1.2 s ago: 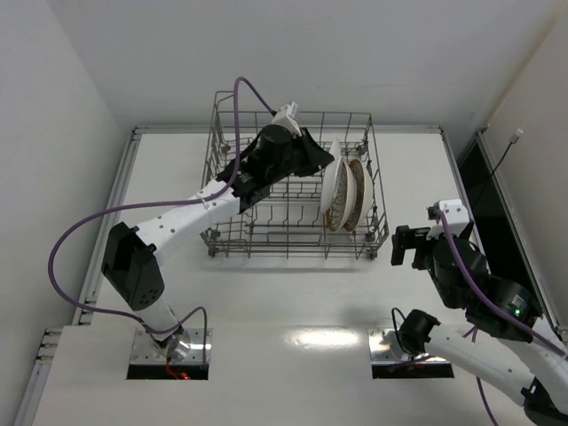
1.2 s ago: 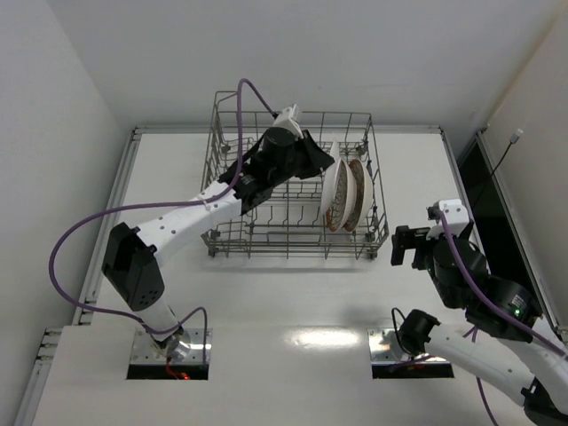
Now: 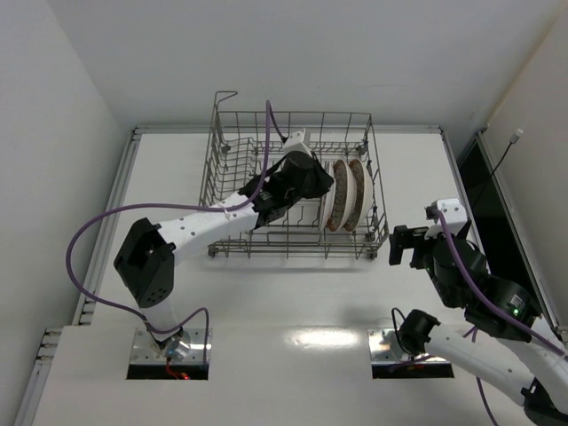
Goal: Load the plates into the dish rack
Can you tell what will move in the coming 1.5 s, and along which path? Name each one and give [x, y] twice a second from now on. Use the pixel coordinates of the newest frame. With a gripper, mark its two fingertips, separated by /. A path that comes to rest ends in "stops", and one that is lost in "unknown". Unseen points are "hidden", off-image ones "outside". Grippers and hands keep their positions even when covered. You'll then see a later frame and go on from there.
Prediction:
robot's left gripper: [332, 178]/[332, 178] [323, 177]/[351, 169] [303, 133]/[338, 132] [190, 169]/[227, 166]
robot's right gripper: [391, 234]/[429, 229] [389, 235]/[427, 230] [386, 235]/[424, 229] [368, 240]/[403, 229]

